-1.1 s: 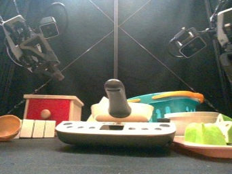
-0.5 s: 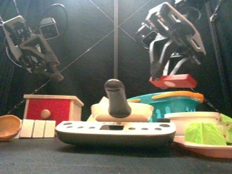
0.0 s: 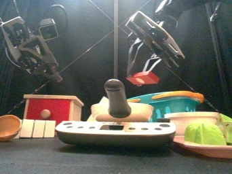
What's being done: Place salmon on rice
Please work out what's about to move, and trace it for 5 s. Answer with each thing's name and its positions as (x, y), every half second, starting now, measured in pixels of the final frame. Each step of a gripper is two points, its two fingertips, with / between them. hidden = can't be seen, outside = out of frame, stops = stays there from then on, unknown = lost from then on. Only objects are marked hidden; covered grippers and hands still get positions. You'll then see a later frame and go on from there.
red toy salmon slice: (143, 78) (135, 80) (125, 82) (119, 87) (115, 87) (116, 93) (116, 99) (117, 101) (117, 102) (117, 103) hidden
left gripper: (62, 79)/(59, 81) (62, 79)/(59, 82) (61, 73)/(60, 79) (59, 64)/(60, 76) (57, 65)/(57, 77) (56, 66)/(56, 78) (56, 67)/(56, 79) (55, 68)/(55, 79) (55, 69)/(55, 80) stops
right gripper: (128, 78)/(141, 76) (122, 79)/(135, 77) (118, 82)/(132, 85) (118, 86)/(131, 93) (116, 87)/(129, 94) (116, 93)/(130, 99) (116, 99)/(131, 103) (117, 102)/(132, 105) (117, 103)/(133, 106) (117, 104)/(133, 107) (114, 105)/(135, 108)

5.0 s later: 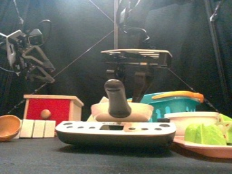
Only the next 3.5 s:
right gripper: (114, 105)/(135, 108) (113, 105)/(134, 108) (114, 106)/(135, 109) (114, 107)/(135, 109) (114, 108)/(133, 110) (117, 107)/(132, 109) (119, 106)/(134, 108) (117, 106)/(135, 109)

